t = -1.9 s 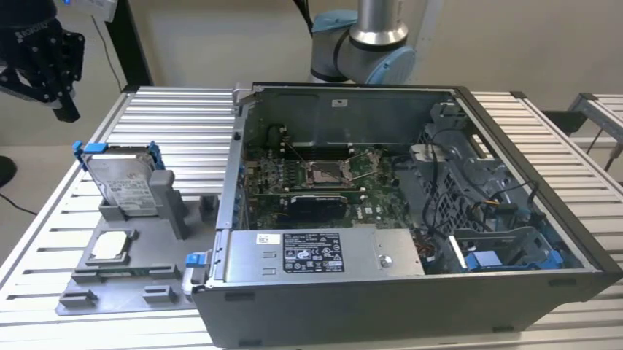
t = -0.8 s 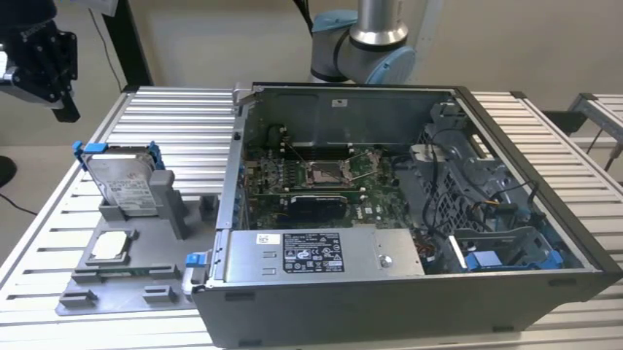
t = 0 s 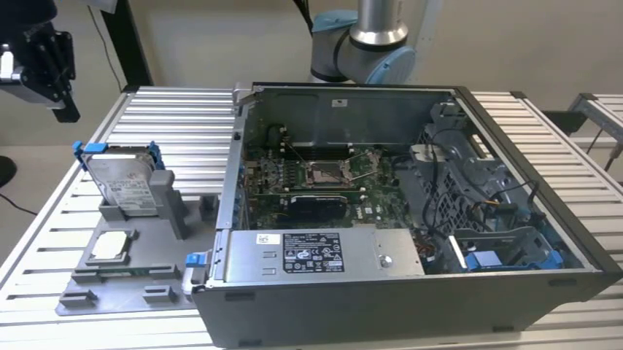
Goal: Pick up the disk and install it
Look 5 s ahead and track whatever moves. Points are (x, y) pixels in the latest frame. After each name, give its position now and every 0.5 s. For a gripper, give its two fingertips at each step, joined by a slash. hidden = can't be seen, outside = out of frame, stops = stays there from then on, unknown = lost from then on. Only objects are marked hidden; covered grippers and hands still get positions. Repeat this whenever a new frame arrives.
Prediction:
gripper: (71, 120)/(71, 120) (71, 120)/(71, 120) (72, 119)/(72, 119) (73, 119)/(73, 119) (73, 119)/(73, 119) (73, 119)/(73, 119) (73, 119)/(73, 119) (80, 92)/(55, 131) stops

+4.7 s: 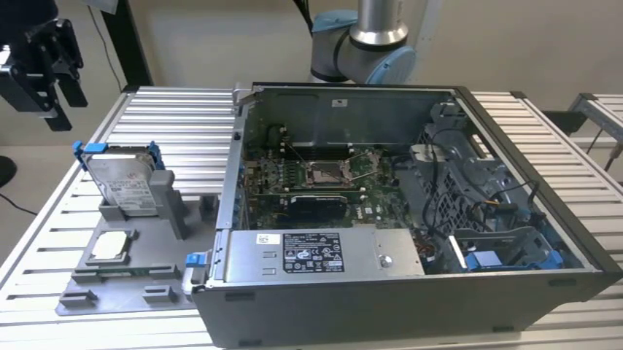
gripper: (80, 92)/(55, 131) (81, 95)/(57, 134) (83, 98)/(59, 138) (85, 102)/(62, 141) (88, 105)/(65, 145) (91, 109)/(68, 149) (93, 113)/(70, 152) (95, 116)/(72, 155) (97, 118)/(74, 158) (99, 121)/(77, 161) (101, 124)/(80, 164)

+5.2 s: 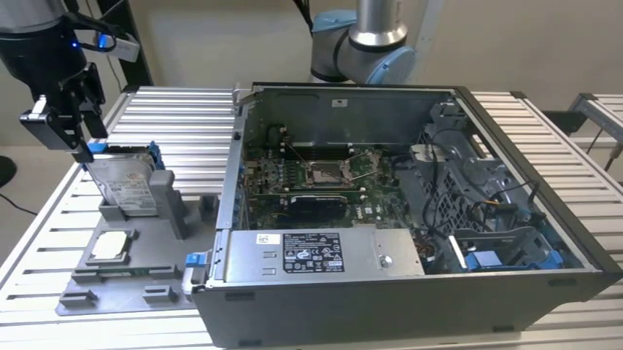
gripper: (102, 125)/(81, 165) (104, 128)/(83, 168) (106, 131)/(85, 171) (107, 135)/(88, 175) (110, 139)/(90, 179) (112, 142)/(93, 182) (113, 146)/(95, 186) (114, 148)/(96, 188) (114, 148)/(96, 188) (115, 148)/(97, 188) (112, 162)/(105, 179)

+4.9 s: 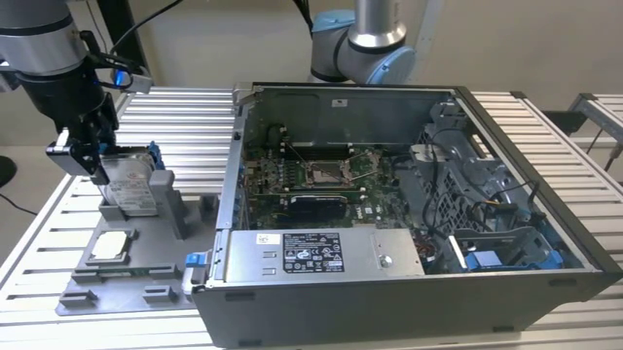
gripper: (115, 148)/(97, 188) (110, 172)/(110, 172) (110, 172)/(110, 172) (110, 172)/(110, 172) (110, 172)/(110, 172) (111, 172)/(111, 172) (111, 172)/(111, 172) (111, 172)/(111, 172) (111, 172)/(111, 172) (110, 170)/(110, 170) (108, 167)/(108, 167)

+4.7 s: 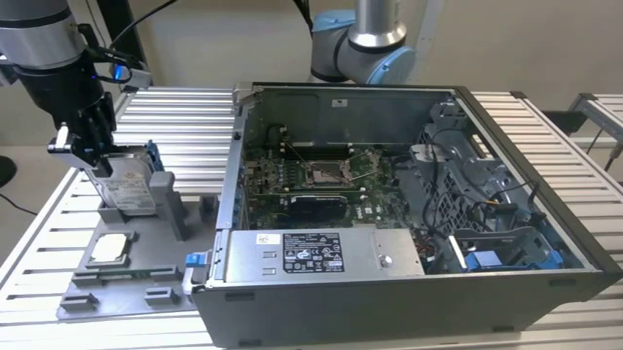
hard disk in blue caddy: (123, 180) (121, 176) (120, 173) (119, 169) (116, 163) (113, 158) (111, 153) (108, 147) (106, 140) (103, 134) (101, 127)
gripper: (109, 169)/(109, 169) (108, 166)/(108, 166) (106, 164)/(106, 164) (103, 158)/(103, 158) (100, 152)/(100, 152) (97, 146)/(97, 146) (94, 140)/(94, 140) (90, 134)/(90, 134) (86, 126)/(86, 126) (82, 119)/(82, 119) (78, 111)/(78, 111)

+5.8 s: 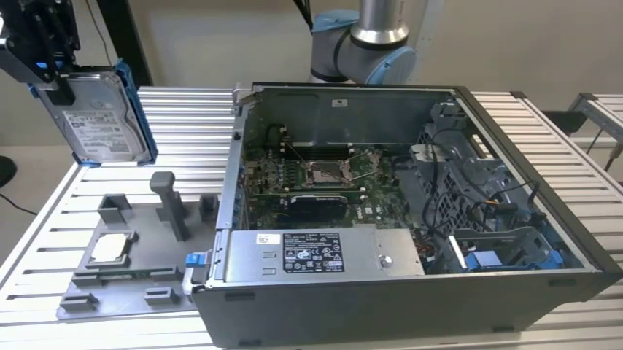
hard disk in blue caddy: (94, 115) (90, 106) (85, 98) (81, 88) (76, 78) (71, 67) (67, 57) (63, 48) (62, 47) (69, 47) (77, 47)
gripper: (71, 97)/(71, 97) (66, 88)/(66, 88) (61, 78)/(61, 78) (55, 68)/(55, 68) (49, 56)/(49, 56) (42, 44)/(42, 44) (36, 30)/(36, 30) (29, 19)/(29, 19) (29, 19)/(29, 19) (34, 19)/(34, 19) (50, 19)/(50, 19)

